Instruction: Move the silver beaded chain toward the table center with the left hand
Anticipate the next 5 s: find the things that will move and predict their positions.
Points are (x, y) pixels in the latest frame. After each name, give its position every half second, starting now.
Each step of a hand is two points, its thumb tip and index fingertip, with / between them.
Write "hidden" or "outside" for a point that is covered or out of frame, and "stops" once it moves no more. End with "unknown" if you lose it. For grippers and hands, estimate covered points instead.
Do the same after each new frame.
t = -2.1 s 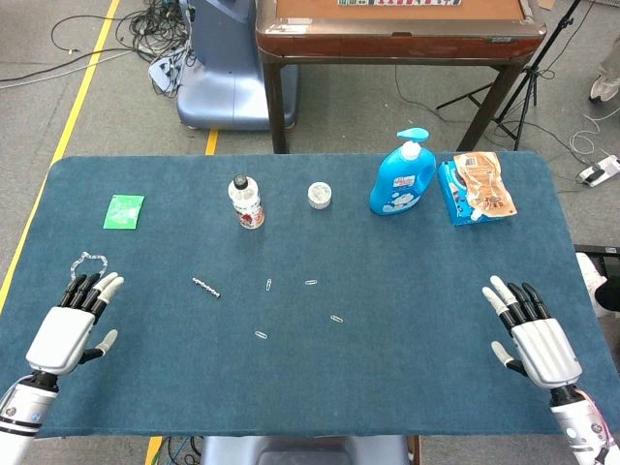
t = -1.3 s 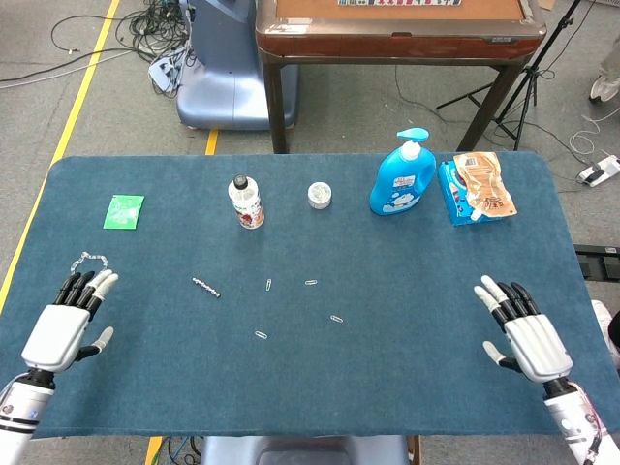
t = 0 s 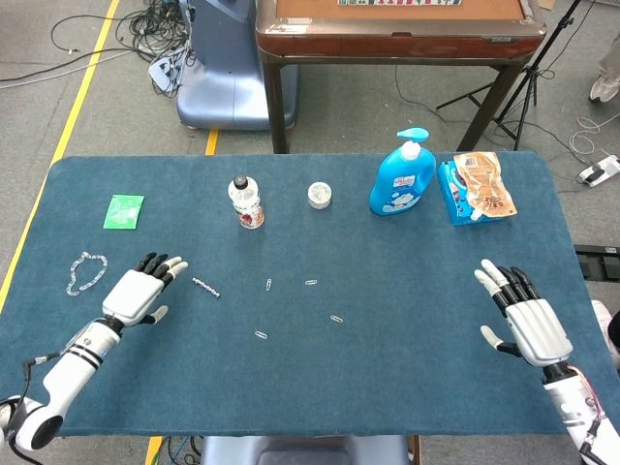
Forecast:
left robot hand: (166, 308)/(186, 264) (175, 296)/(194, 264) (179, 292)/(192, 272) (182, 291)/(189, 279) (184, 289)/(190, 277) (188, 287)/(194, 276) (194, 287)/(201, 277) (194, 285)/(201, 275) (193, 285)/(198, 278) (192, 286)/(195, 280) (190, 287)/(192, 281)

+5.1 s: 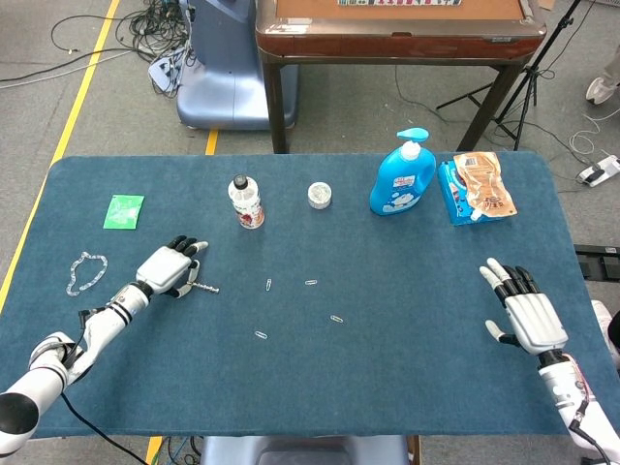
silver beaded chain: (203, 287) (199, 284) (195, 282) (189, 278) (187, 278) (195, 276) (212, 279) (232, 282) (250, 285) (262, 287) (267, 288)
left robot hand: (190, 287)/(191, 281) (184, 284)/(185, 278) (180, 283)/(181, 277) (176, 281)/(176, 275) (179, 281)/(179, 276) (188, 280)/(188, 275) (206, 282)/(207, 278) (227, 286)/(229, 281) (246, 290)/(249, 284) (259, 291)/(262, 286) (265, 291)/(268, 285)
right robot hand: (487, 322)/(480, 267) (485, 322)/(479, 268) (482, 323)/(477, 268) (482, 323)/(476, 268) (481, 323)/(475, 269) (483, 321)/(475, 267) (486, 320)/(480, 265) (489, 319)/(485, 263) (492, 317)/(489, 261) (495, 317)/(493, 259) (498, 316)/(496, 258)

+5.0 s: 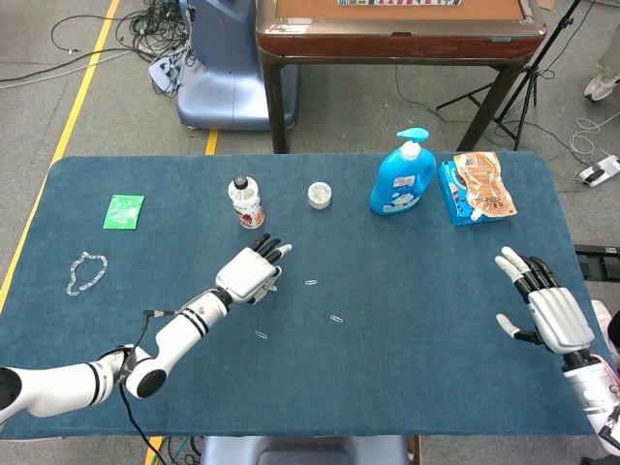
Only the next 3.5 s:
silver beaded chain: (267, 288) (265, 285) (263, 284) (261, 282) (257, 277) (252, 273) stops
silver paper clip: (268, 285) (268, 285) (268, 284) (268, 282) (263, 278) (253, 287) stops
left robot hand: (265, 291)/(268, 285) (263, 289)/(266, 282) (260, 288)/(263, 282) (257, 287)/(260, 281) (253, 281)/(258, 272) (244, 278)/(263, 251) (177, 267)/(195, 220) (97, 287)/(95, 233)
right robot hand: (498, 316)/(496, 258) (499, 316)/(496, 258) (498, 317)/(496, 260) (498, 318)/(495, 261) (497, 319)/(494, 261) (496, 319)/(494, 261) (495, 321)/(491, 264) (486, 327)/(478, 271)

